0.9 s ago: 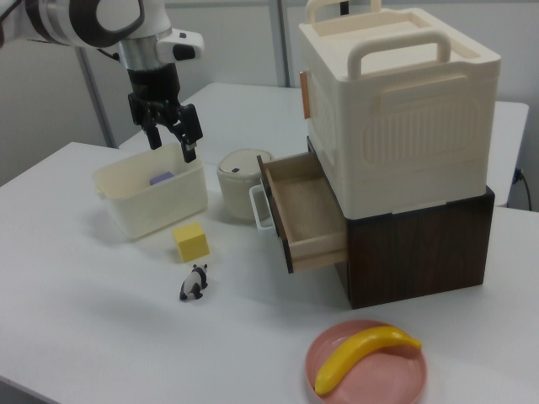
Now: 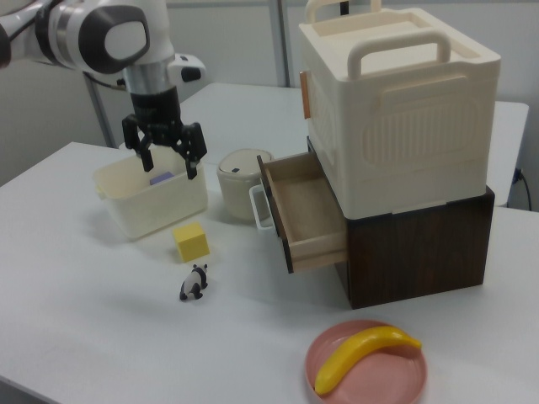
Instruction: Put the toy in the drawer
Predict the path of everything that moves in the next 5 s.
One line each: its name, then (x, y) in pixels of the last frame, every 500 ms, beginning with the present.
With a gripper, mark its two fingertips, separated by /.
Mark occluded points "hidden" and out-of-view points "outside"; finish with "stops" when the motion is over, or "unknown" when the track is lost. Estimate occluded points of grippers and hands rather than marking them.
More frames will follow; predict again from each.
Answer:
black and white panda toy: (194, 283) (194, 283) (194, 283) (194, 283) (198, 277) (207, 238) (217, 199) (231, 174) (257, 187) (282, 199) (307, 207)
black robot gripper: (148, 170)/(192, 178) (158, 206)/(199, 214) (167, 241)/(206, 250) (178, 270)/(211, 280) (192, 276)/(215, 288) (201, 236)/(224, 248) (211, 196)/(232, 208) (224, 168)/(245, 180) (245, 170)/(267, 181) (267, 172)/(289, 182) (276, 173)/(300, 184)

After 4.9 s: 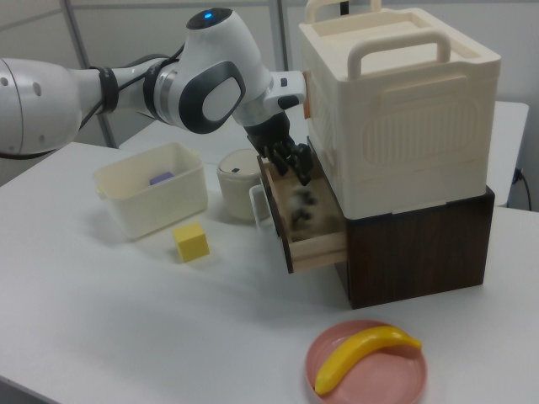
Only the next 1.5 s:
black and white panda toy: (301, 208) (324, 206) (339, 205) (339, 205)
black robot gripper: (282, 173)/(305, 183) (258, 172)/(288, 185) (224, 170)/(259, 184) (170, 164)/(204, 175)

